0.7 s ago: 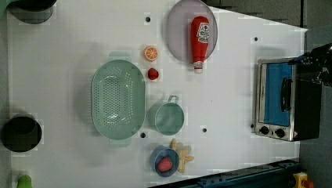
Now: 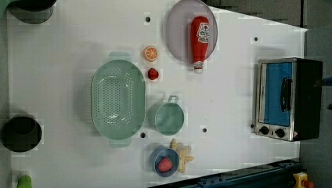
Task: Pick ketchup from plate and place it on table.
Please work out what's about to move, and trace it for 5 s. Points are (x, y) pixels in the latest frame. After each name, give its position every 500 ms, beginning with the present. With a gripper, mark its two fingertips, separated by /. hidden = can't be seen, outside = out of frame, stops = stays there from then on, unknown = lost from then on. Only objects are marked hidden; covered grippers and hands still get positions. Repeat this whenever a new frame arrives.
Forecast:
red ketchup bottle: (200, 42) (200, 42) (200, 42) (200, 42) (200, 42) (199, 41) (199, 40) (201, 41) (218, 40) (263, 36) (293, 54)
black robot gripper: (315, 84)/(328, 107) (274, 76)/(290, 92) (236, 65)/(254, 76) (214, 61)/(232, 66) (204, 51)/(221, 55) (198, 44)/(213, 49) (193, 40)/(206, 44) (193, 41)/(204, 44) (211, 39)/(222, 43) (254, 34)/(268, 41) (284, 49)/(298, 59)

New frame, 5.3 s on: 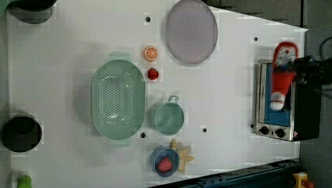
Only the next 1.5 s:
red ketchup bottle: (283, 74) (258, 87) (235, 103) (218, 108)
black robot gripper: (274, 68)/(289, 77) (249, 83)/(264, 92) (228, 99)/(243, 106) (218, 101)/(234, 112)

